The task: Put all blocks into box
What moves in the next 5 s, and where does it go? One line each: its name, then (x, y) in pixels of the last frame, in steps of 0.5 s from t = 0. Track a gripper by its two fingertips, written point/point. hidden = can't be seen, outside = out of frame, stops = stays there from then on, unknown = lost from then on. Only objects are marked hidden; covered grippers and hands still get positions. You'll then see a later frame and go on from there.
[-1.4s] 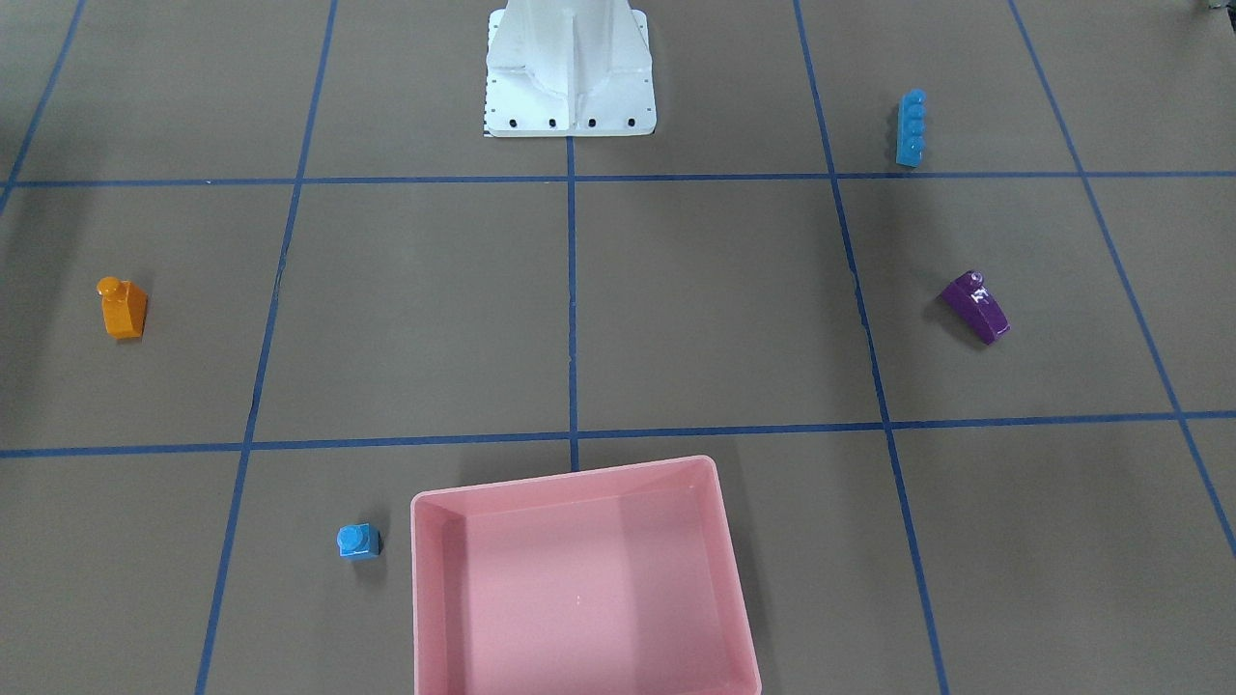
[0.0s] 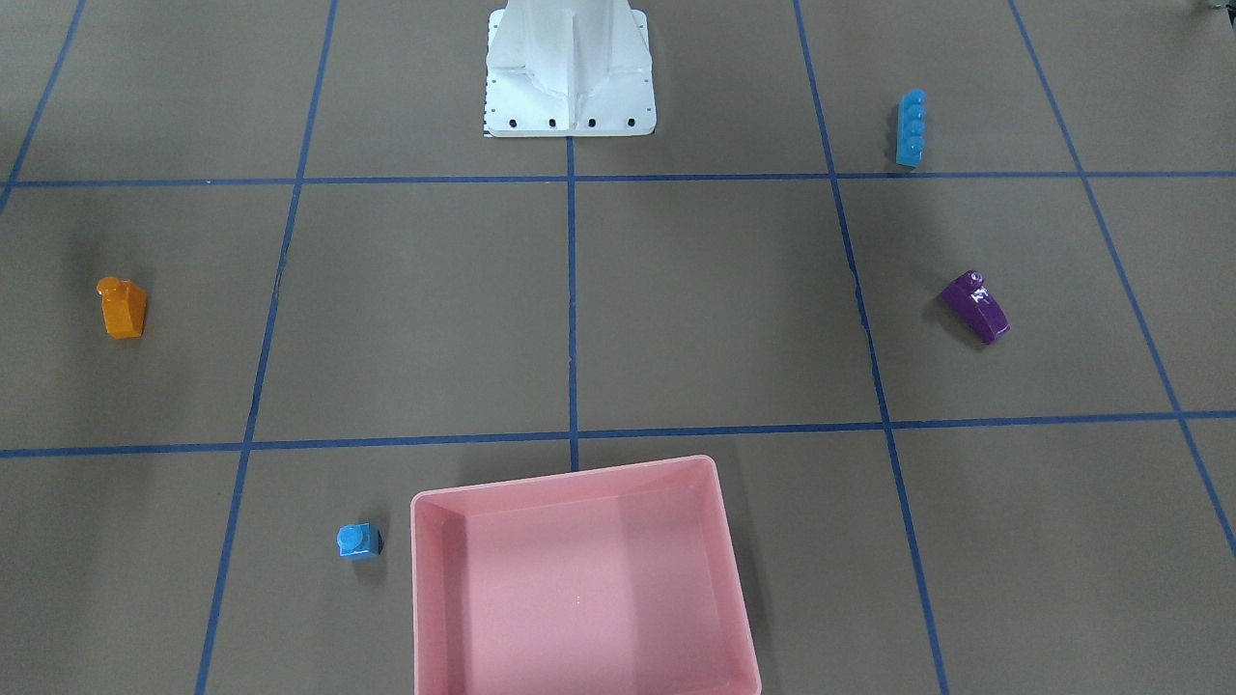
orange block: (122, 309) (122, 309) (122, 309) (122, 309) (99, 308) (84, 317) (76, 335) (94, 360) (223, 413) (352, 481) (481, 570)
robot's left gripper: outside outside/(1231, 266) outside/(1230, 271) outside/(1230, 275) outside/(1166, 283) (1130, 290)/(1064, 296) (1039, 290)/(984, 310) (1007, 294)/(957, 315) (973, 298)/(940, 312) (962, 285)/(943, 292) (969, 290)/(949, 296)
robot's right gripper: outside (133, 296)/(56, 313) (155, 297)/(84, 311) (167, 301)/(106, 312) (140, 301)/(114, 306) (91, 300)/(64, 305) (84, 323)/(51, 329) (124, 345)/(86, 352) (222, 391)/(181, 399) (420, 476)/(380, 485) (541, 572)/(505, 581)

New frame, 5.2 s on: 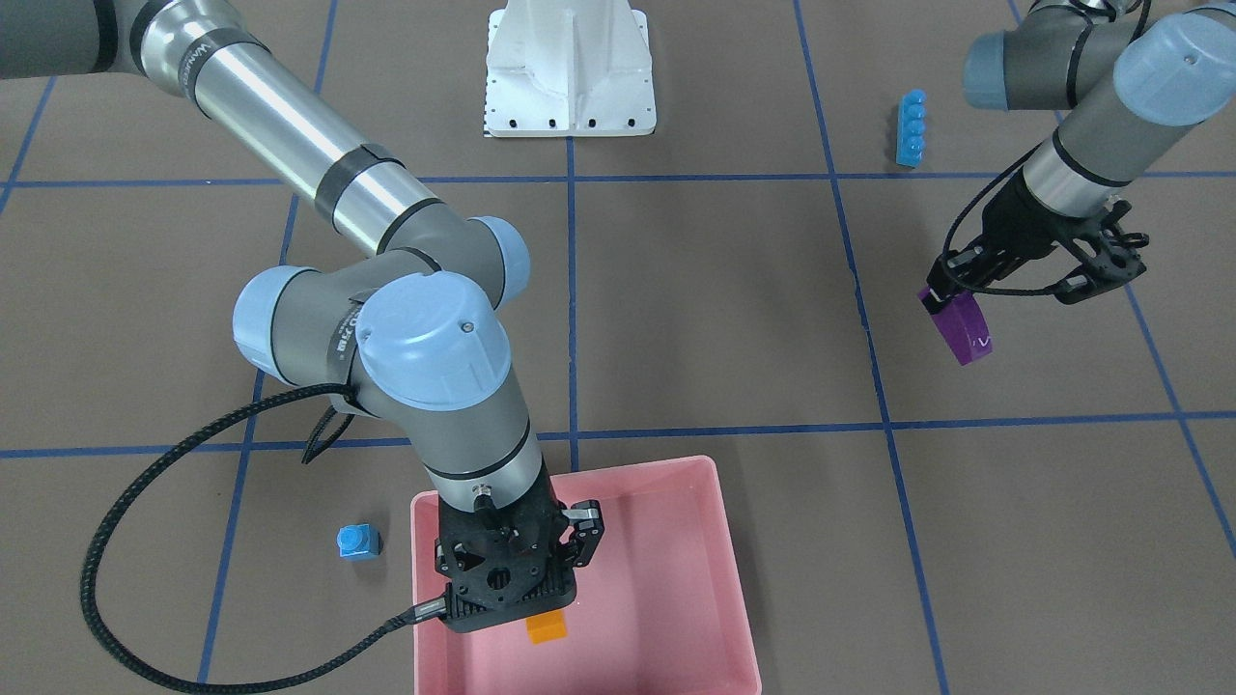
orange block: (545, 614) (559, 606) (573, 597) (587, 589) (587, 589) (587, 589) (587, 589) (585, 586) (564, 558) stops
purple block: (956, 322) (869, 412) (783, 502) (697, 591) (668, 602) (643, 610) (643, 610) (643, 613) (658, 647) stops
small blue block: (357, 543) (357, 543) (357, 543) (357, 543) (357, 543) (357, 543) (357, 543) (357, 543) (357, 543) (318, 559) (318, 576)
robot's left gripper: (943, 306)/(922, 313) (866, 322)/(840, 328) (750, 415)/(720, 426) (684, 556)/(654, 571) (644, 576)/(614, 591) (635, 583)/(605, 597) (633, 581)/(604, 595) (637, 581)/(600, 598) (653, 563)/(572, 597) (651, 554)/(565, 584) (770, 453)/(680, 469)
robot's right gripper: (563, 587)/(525, 596) (577, 581)/(480, 599) (413, 553)/(311, 579) (305, 536)/(210, 561) (330, 520)/(247, 548) (350, 531)/(270, 561) (368, 526)/(289, 558) (393, 522)/(320, 552) (385, 527)/(324, 549) (356, 548)/(327, 558) (316, 560)/(282, 571)

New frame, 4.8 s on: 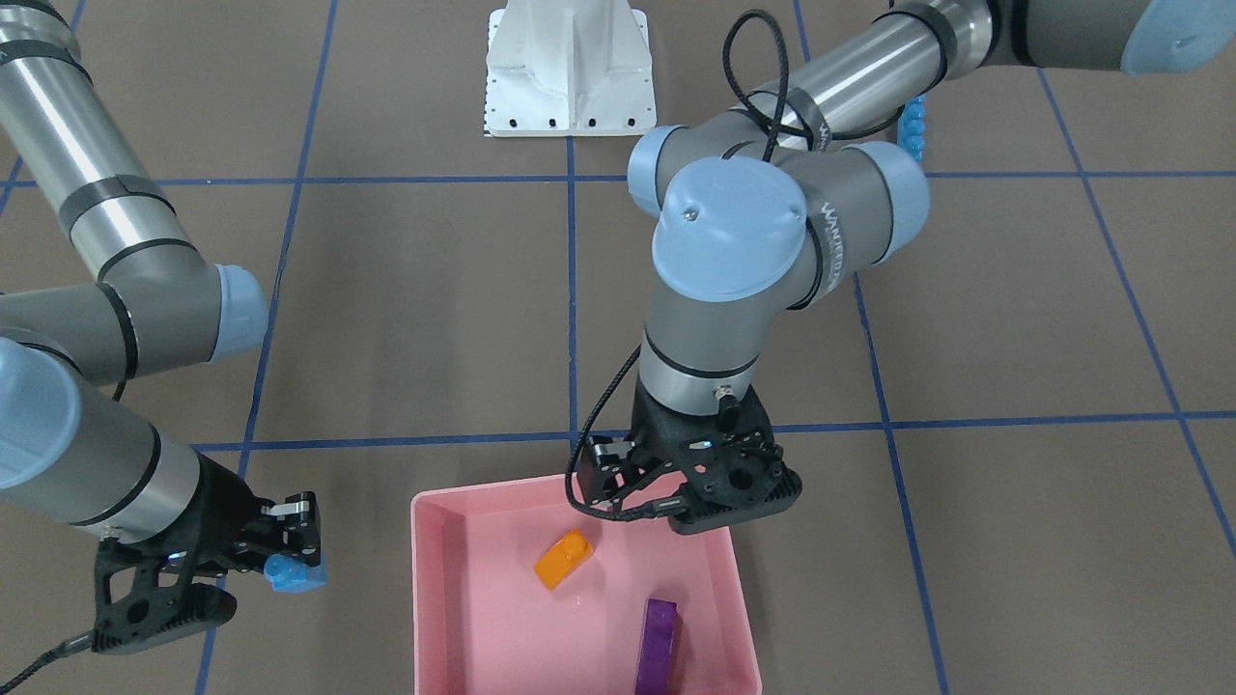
small blue block: (292, 569) (369, 590) (447, 610) (497, 610) (509, 600) (508, 589) stops
long blue block: (910, 127) (910, 127) (910, 127) (910, 127) (910, 127) (910, 127) (910, 127) (910, 126) (911, 110) (913, 95) (903, 122)
robot's left gripper: (705, 497)/(613, 518) (923, 355)/(835, 360) (1054, 222)/(973, 226) (1093, 155)/(1023, 155) (1017, 138)/(954, 137) (948, 125)/(890, 124) (938, 131)/(882, 128) (934, 134)/(882, 131) (912, 138)/(879, 136) (908, 114)/(887, 112) (927, 86)/(906, 83)
robot's right gripper: (320, 557)/(288, 567) (358, 571)/(321, 580) (471, 600)/(434, 607) (514, 602)/(479, 609) (543, 592)/(475, 602) (525, 561)/(427, 572) (403, 438)/(298, 451) (245, 361)/(145, 377) (129, 322)/(28, 338) outside outside

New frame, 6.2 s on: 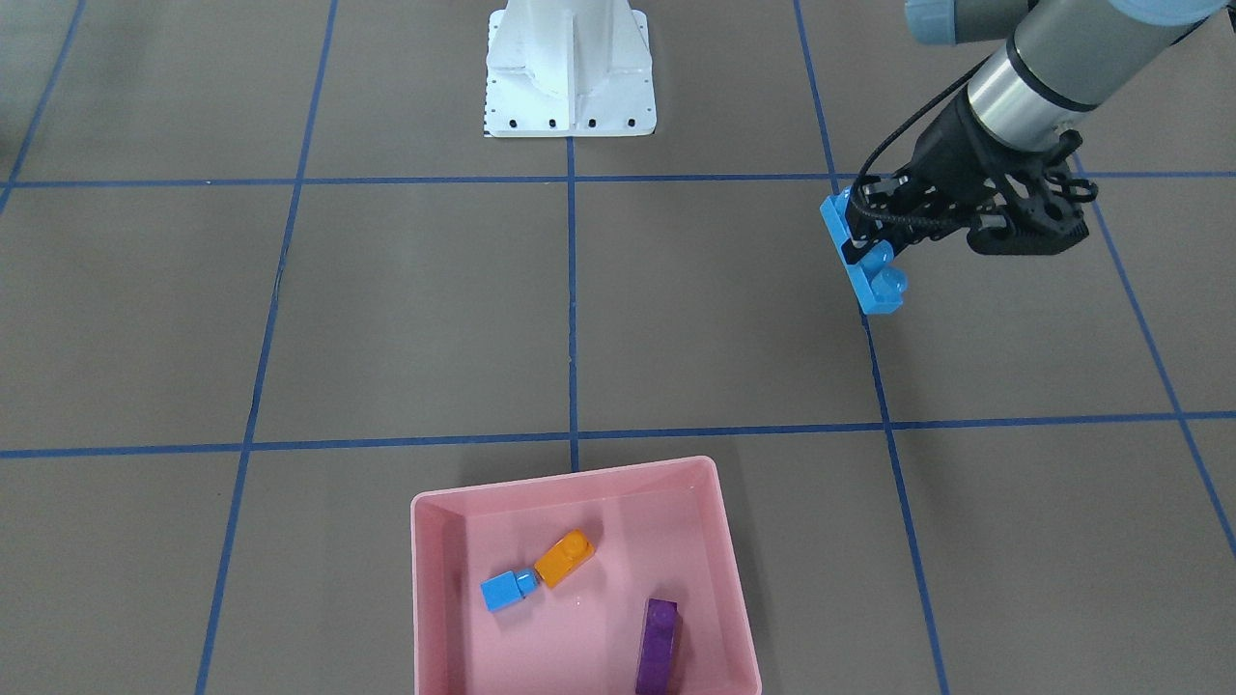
orange block: (564, 558) (564, 558) (564, 558) (563, 551) (560, 538) stops
long blue block: (863, 253) (781, 391) (699, 529) (631, 607) (576, 627) (539, 641) stops
robot's left gripper: (872, 264)/(844, 264) (784, 410)/(750, 417) (698, 560)/(663, 573) (657, 611)/(624, 623) (641, 593)/(584, 610) (643, 578)/(555, 602) (623, 569)/(531, 591) (621, 545)/(529, 565) (646, 537)/(556, 556) (813, 497)/(734, 511) (994, 396)/(909, 399)
robot's right gripper: outside outside outside outside outside outside outside outside outside outside (139, 484)/(95, 492)

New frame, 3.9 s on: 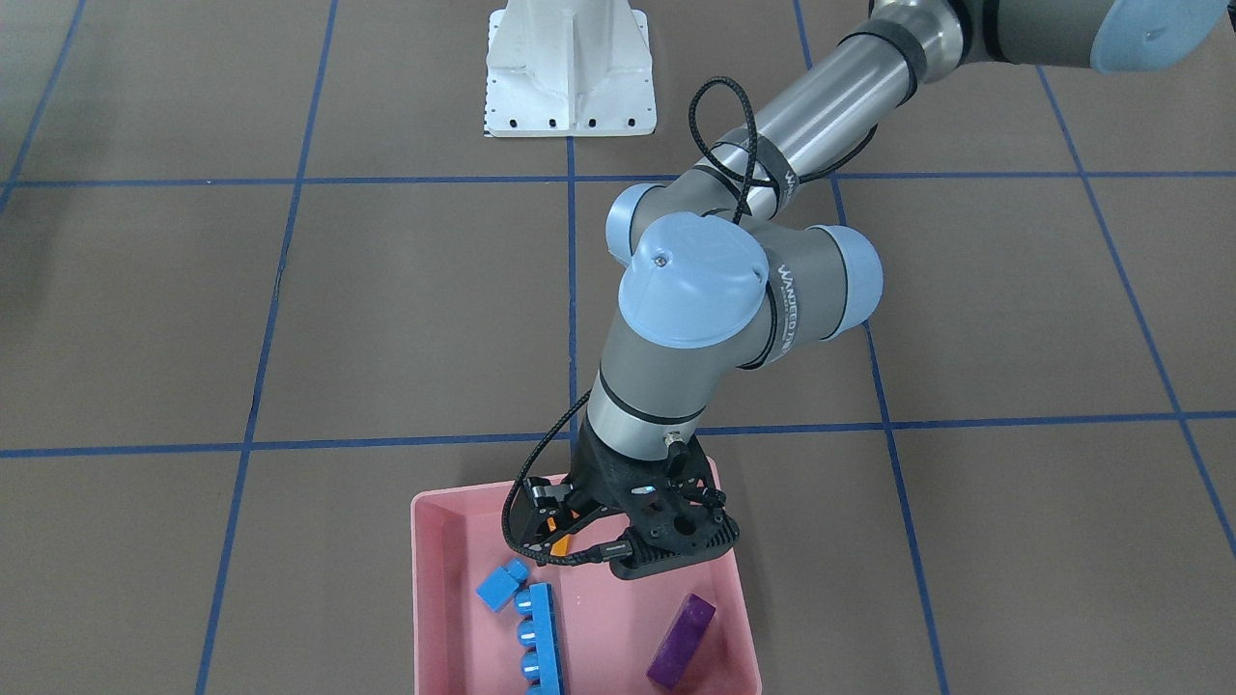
green block: hidden hidden hidden (222, 528) (417, 575) (498, 576) (567, 580) (579, 595) stops
robot's left gripper: (631, 541)/(540, 561) (765, 513)/(686, 528) (943, 427)/(860, 433) (1103, 324)/(1016, 321) (1157, 296)/(1071, 295) (1204, 294)/(1116, 297) (1211, 294)/(1122, 297) outside/(1147, 302) outside/(1223, 268) outside outside
robot's right gripper: outside outside (54, 465)/(9, 473) (337, 533)/(297, 540) (485, 577)/(447, 585) (544, 580)/(498, 589) (527, 558)/(422, 586) (228, 532)/(95, 575) outside outside outside

